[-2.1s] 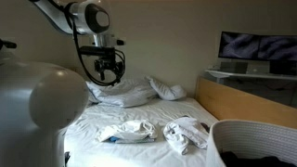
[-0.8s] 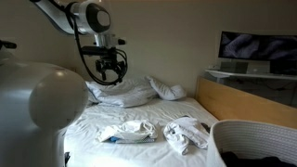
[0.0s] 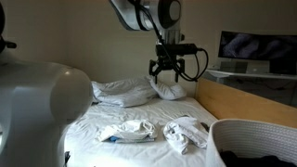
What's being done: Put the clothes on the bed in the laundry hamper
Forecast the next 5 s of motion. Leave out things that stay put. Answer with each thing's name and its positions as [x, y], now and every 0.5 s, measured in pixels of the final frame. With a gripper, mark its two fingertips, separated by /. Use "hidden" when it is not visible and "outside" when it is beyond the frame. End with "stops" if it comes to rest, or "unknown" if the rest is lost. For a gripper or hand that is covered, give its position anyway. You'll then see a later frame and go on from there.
gripper: [176, 82]/[157, 84] [174, 82]/[156, 84] [174, 82]/[156, 84] [172, 82]/[154, 82] [152, 88]/[136, 88] [139, 97]/[124, 97] [139, 97]/[124, 97] [141, 92]/[128, 93] [146, 106]/[133, 107] [147, 110]/[134, 111] [145, 118]/[132, 119]

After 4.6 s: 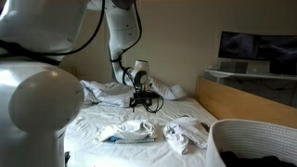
plain white garment: [128, 131] [128, 131] [128, 132] [128, 132] [129, 133] [131, 131] [134, 128] [129, 112] [140, 96] [149, 89] [152, 88]
blue garment: [126, 136] [126, 137] [126, 137] [126, 137] [128, 137] [132, 135] [137, 132] [131, 119] [142, 104] [151, 97] [154, 97]
white T-shirt with colorful print: [135, 138] [135, 138] [135, 139] [135, 139] [137, 139] [140, 140] [146, 142] [148, 142] stops
gripper: [146, 111]/[134, 112] [145, 118]/[133, 120] [147, 120]/[135, 124] [146, 132]/[134, 135] [143, 133]/[136, 135] [150, 137]/[147, 137] [153, 129]/[151, 129] [137, 102]/[135, 102] [147, 86]/[145, 86] [155, 77]/[153, 77] [154, 82]/[152, 82]

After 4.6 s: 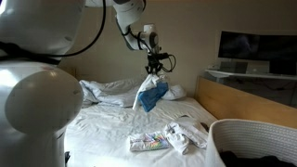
plain white garment: [150, 87] [153, 89] [155, 90] [159, 90] [190, 72] [226, 54] [264, 47] [260, 78] [257, 101] [253, 123] [250, 139]
blue garment: [153, 96] [154, 97] [156, 98] [159, 98] [189, 84] [224, 72] [262, 74] [260, 112] [253, 134] [246, 141] [241, 146]
gripper: [156, 77]/[154, 77] [151, 83]/[149, 83] [149, 84]/[147, 84] [164, 79]/[162, 79] [192, 61]/[189, 62] [231, 38]/[227, 39] outside/[295, 13] outside outside/[286, 87] [263, 80]/[239, 82] [224, 66]/[204, 70]

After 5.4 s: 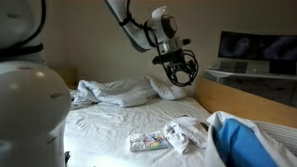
gripper: [192, 82]/[178, 82] [157, 105]/[145, 103] [153, 116]/[139, 114] [161, 123]/[146, 122] [150, 129]/[136, 126] [129, 136]/[119, 132] [130, 137]/[121, 134] [143, 136]/[135, 133] [151, 139]/[143, 136] [153, 143]/[144, 140] [152, 147]/[146, 146]

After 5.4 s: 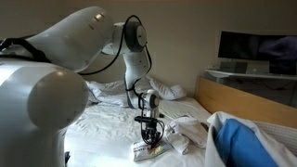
white T-shirt with colorful print: [150, 149] [145, 145] [141, 128] [144, 115] [142, 112] [145, 108] [160, 103] [177, 98] [185, 92] [185, 90] [204, 91]
gripper: [152, 148]/[148, 147] [147, 144]/[143, 143] [144, 127]/[141, 126] [148, 112]/[145, 111] [147, 112]/[143, 111] [146, 106]/[143, 105] [162, 103]/[159, 103] [180, 97]/[176, 97] [186, 89]/[184, 88] [186, 88]/[183, 88] [204, 88]/[201, 88]

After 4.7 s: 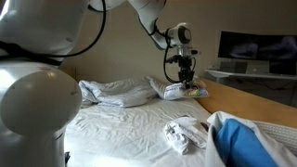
plain white garment: [250, 139] [250, 139] [250, 139] [250, 139] [248, 140] [246, 140] [242, 140] [239, 141] [238, 141] [235, 142] [234, 142]
blue garment: [241, 146] [241, 146] [241, 146] [241, 146] [240, 146] [238, 147] [235, 147] [233, 148] [232, 148] [230, 150] [229, 150]
white T-shirt with colorful print: [187, 90] [212, 91] [236, 91] [259, 90] [267, 103] [273, 117] [281, 138] [289, 161] [286, 157] [282, 161] [281, 162]
gripper: [188, 88]/[186, 88] [212, 89]/[209, 89] [241, 90]/[237, 90] [264, 88]/[258, 89] [265, 91]/[260, 91] outside/[295, 109] outside outside outside outside [278, 105]/[259, 101]

